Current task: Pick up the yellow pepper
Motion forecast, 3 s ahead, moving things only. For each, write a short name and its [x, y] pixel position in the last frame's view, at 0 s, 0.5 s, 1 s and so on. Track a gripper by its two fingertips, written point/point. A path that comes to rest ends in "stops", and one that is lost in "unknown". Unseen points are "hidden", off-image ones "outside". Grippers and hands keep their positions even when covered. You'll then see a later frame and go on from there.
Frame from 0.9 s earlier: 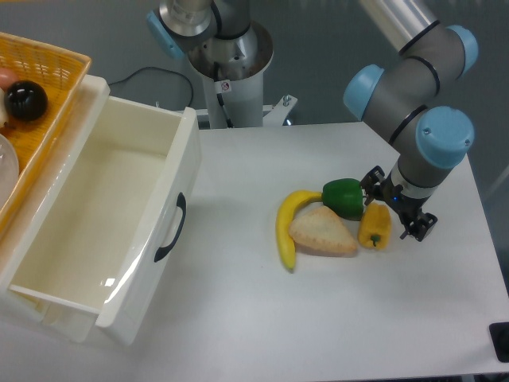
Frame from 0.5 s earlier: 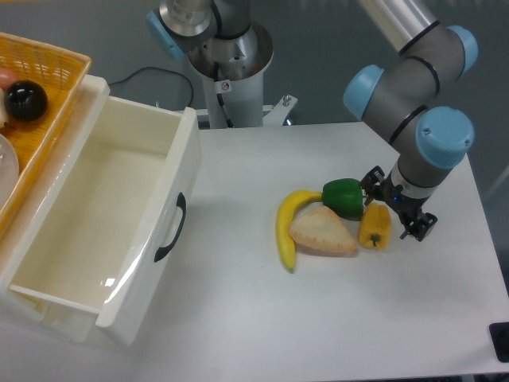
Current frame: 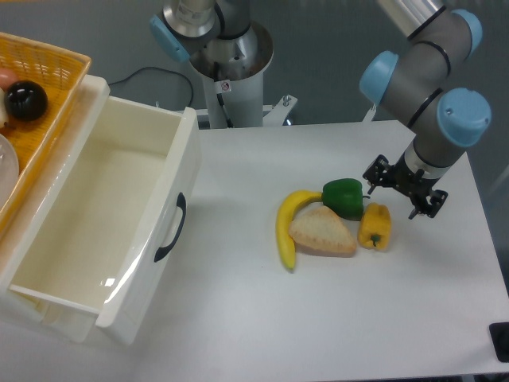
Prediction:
yellow bell pepper: [375, 227] [375, 227] [375, 227] [375, 227] [373, 228] [375, 230] [385, 231]
gripper: [410, 213]/[373, 191] [404, 213]/[366, 196] [402, 224]/[364, 209] [396, 227]/[359, 214] [388, 230]/[356, 219] [379, 233]/[360, 227] [393, 234]/[379, 229]

